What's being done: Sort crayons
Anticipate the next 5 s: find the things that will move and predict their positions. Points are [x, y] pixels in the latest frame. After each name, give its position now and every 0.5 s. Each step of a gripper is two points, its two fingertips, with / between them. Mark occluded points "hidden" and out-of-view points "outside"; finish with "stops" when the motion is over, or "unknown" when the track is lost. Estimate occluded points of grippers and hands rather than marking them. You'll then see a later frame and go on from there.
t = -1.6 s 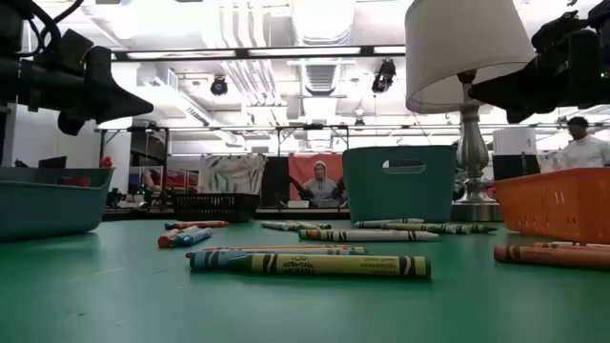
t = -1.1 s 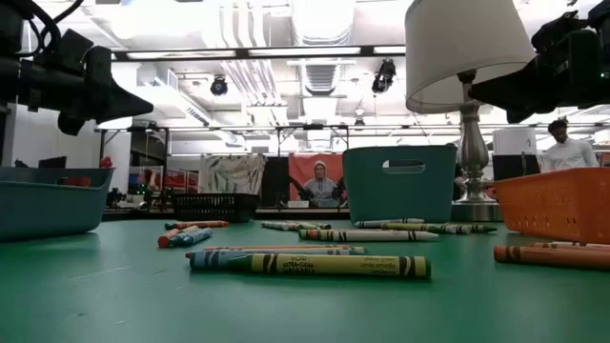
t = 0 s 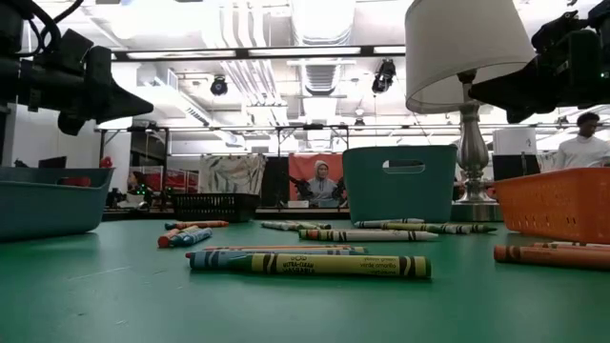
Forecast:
robot's left gripper: [152, 108]/[152, 108] [152, 108]/[152, 108] [150, 88]/[150, 88] [167, 74]/[167, 74] [184, 73]/[184, 73] [225, 61]/[225, 61] [219, 74]/[219, 74] [230, 33]/[230, 33] [237, 50]/[237, 50] [211, 57]/[211, 57] [203, 36]/[203, 36]
robot's right gripper: [468, 109]/[466, 111] [468, 109]/[466, 111] [465, 95]/[464, 100] [454, 61]/[453, 67] [408, 55]/[408, 60] [381, 72]/[381, 76] [366, 112]/[366, 117] [385, 170]/[384, 171] [365, 188]/[363, 187] [334, 174]/[333, 175] [334, 186]/[333, 185]

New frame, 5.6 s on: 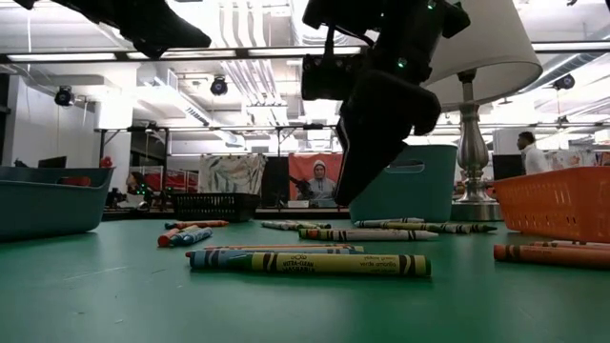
yellow-green crayon: [342, 234] [340, 234] [337, 233] [337, 233] [337, 233] [337, 233] [335, 233] [333, 226] [337, 195] [375, 153] [452, 118]
robot's left gripper: [208, 43]/[208, 43] [209, 40]/[209, 40] [210, 38]/[210, 38] [209, 39]/[209, 39] [209, 39]/[209, 39] [209, 39]/[209, 39] [209, 39]/[209, 39] [210, 38]/[210, 38] [211, 34]/[211, 34] [214, 26]/[214, 26] [217, 15]/[217, 15]
robot's right gripper: [343, 203]/[341, 201] [349, 220]/[346, 216] [339, 223]/[337, 218] [337, 218]/[335, 214] [344, 223]/[342, 220] [343, 243]/[341, 238] [342, 243]/[341, 240] [341, 242]/[341, 242] [337, 198]/[337, 198] [375, 151]/[375, 151] [453, 113]/[453, 113]

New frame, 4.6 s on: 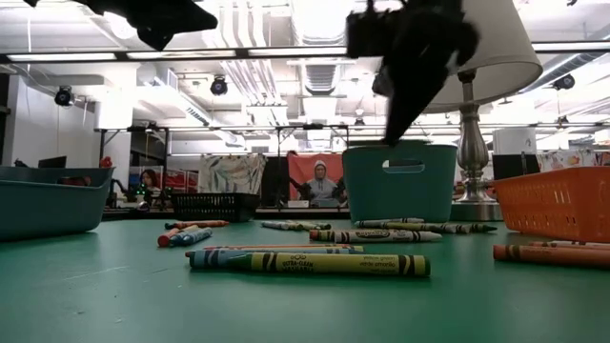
yellow-green crayon: [387, 143] [468, 111] [570, 144] hidden hidden hidden hidden hidden hidden hidden hidden
robot's left gripper: [215, 23]/[215, 23] [217, 12]/[217, 12] [219, 4]/[219, 4] [219, 3]/[219, 3] [219, 2]/[219, 2] [220, 0]/[220, 0] outside outside [258, 5]/[258, 5] [286, 38]/[286, 38] [301, 71]/[301, 65]
robot's right gripper: [393, 141]/[393, 141] [470, 115]/[470, 115] [583, 145]/[583, 145] [603, 173]/[604, 173] [584, 172]/[597, 174] [550, 154]/[559, 158] [465, 123]/[463, 128] [396, 50]/[390, 58] [378, 7]/[374, 18] [418, 37]/[412, 45] [434, 53]/[427, 60]

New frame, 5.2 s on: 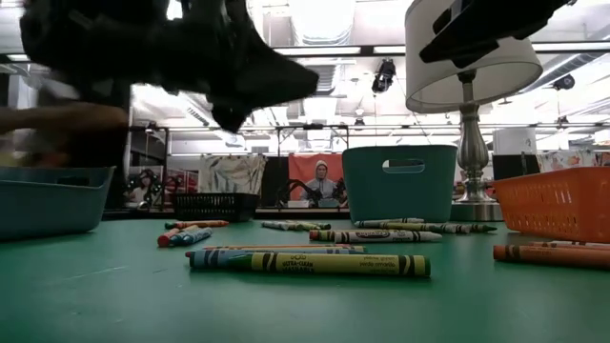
red-orange crayon: [356, 235] [356, 235] [356, 235] [356, 235] [356, 235] [355, 234] [353, 234] [297, 196] [226, 149] [156, 101] [59, 146]
robot's left gripper: [313, 91]/[315, 82] [336, 141]/[341, 136] [341, 182]/[346, 182] [338, 191]/[342, 192] [339, 219]/[343, 220] [334, 225]/[339, 227] [330, 231]/[333, 233] [332, 228]/[332, 228] [310, 134]/[310, 134] [128, 84]/[128, 84] outside
robot's right gripper: [430, 51]/[424, 57] [422, 35]/[416, 42] [421, 33]/[415, 40] [418, 36]/[413, 42] [418, 36]/[413, 42] [418, 36]/[413, 42] [418, 37]/[413, 42] [418, 36]/[413, 42] [418, 36]/[413, 42] [414, 29]/[410, 35] [413, 26]/[409, 32]

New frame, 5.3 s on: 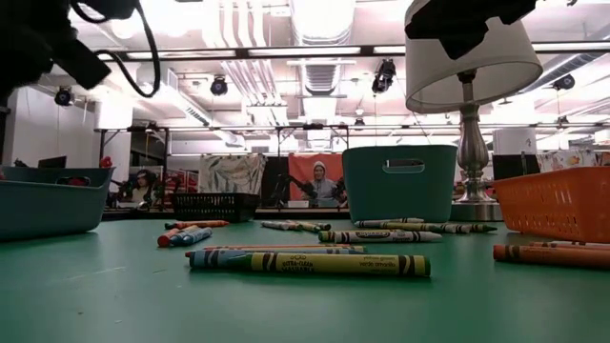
robot's left gripper: outside outside outside outside [9, 151]/[4, 156] [153, 123]/[149, 116] [208, 149]/[213, 146] [215, 192]/[220, 194] [247, 186]/[241, 192] [273, 185]/[265, 189] [266, 215]/[258, 218]
robot's right gripper: [413, 27]/[409, 33] [413, 27]/[409, 33] [413, 27]/[409, 33] [413, 27]/[409, 33] [413, 27]/[409, 33] [405, 21]/[402, 28] [403, 7]/[400, 14] [406, 13]/[403, 20] [406, 14]/[402, 21] [390, 31]/[388, 36] [387, 42]/[386, 47]

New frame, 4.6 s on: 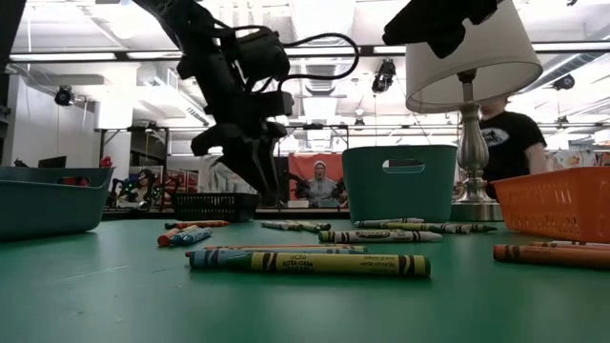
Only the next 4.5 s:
gray crayon: [280, 226] [280, 226] [275, 226] [263, 225] [268, 180] [288, 126] [310, 72] [333, 19] [332, 16] [332, 13]
robot's left gripper: [272, 187]/[264, 191] [267, 219]/[259, 223] [264, 223]/[257, 226] [252, 227]/[251, 227] [259, 182]/[259, 182] [293, 93]/[293, 93] [315, 15]/[315, 15] [335, 3]/[335, 3] stops
robot's right gripper: [387, 36]/[385, 41] [388, 43]/[386, 48] [388, 43]/[387, 48] [388, 43]/[387, 48] [393, 49]/[391, 53] [391, 49]/[388, 54] outside outside outside outside

